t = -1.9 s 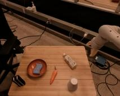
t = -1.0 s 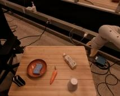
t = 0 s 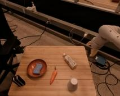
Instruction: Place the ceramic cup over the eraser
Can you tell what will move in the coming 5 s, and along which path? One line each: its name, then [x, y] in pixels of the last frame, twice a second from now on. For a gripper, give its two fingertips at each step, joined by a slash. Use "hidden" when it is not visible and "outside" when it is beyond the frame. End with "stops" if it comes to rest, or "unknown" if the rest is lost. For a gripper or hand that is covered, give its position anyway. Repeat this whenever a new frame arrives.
white cup: [73, 85] [73, 85] [73, 85] [73, 85] [73, 85] [73, 85] [73, 85] [73, 85] [73, 85] [72, 80] [70, 70]
robot's right gripper: [90, 56]/[87, 46] [88, 59]/[83, 48] [86, 66]/[78, 56] [85, 68]/[77, 58] [85, 72]/[76, 62] [82, 79]/[73, 68] [80, 85]/[71, 74] [78, 88]/[69, 77] [75, 87]/[70, 81] [73, 80]/[73, 79] [75, 71]/[74, 70]

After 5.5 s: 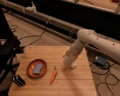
white cup: [68, 60] [65, 59] [63, 57] [52, 56] [38, 58] [30, 61] [29, 62] [24, 66] [19, 69] [16, 72] [15, 74]
robot's right gripper: [68, 59]/[68, 58] [65, 58]/[65, 57] [64, 56]/[63, 55] [53, 55]/[52, 55] [37, 58]/[36, 57] [31, 60]/[30, 60] [30, 61]/[29, 61] [25, 65]/[24, 65] [20, 67]/[19, 67] [16, 71]/[15, 71] [15, 73]/[14, 73]

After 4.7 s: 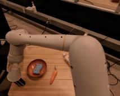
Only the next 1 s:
white cup: [14, 73] [15, 75] [14, 76]
robot's right gripper: [15, 72]/[14, 72] [15, 73]/[14, 73] [18, 75]/[8, 75]

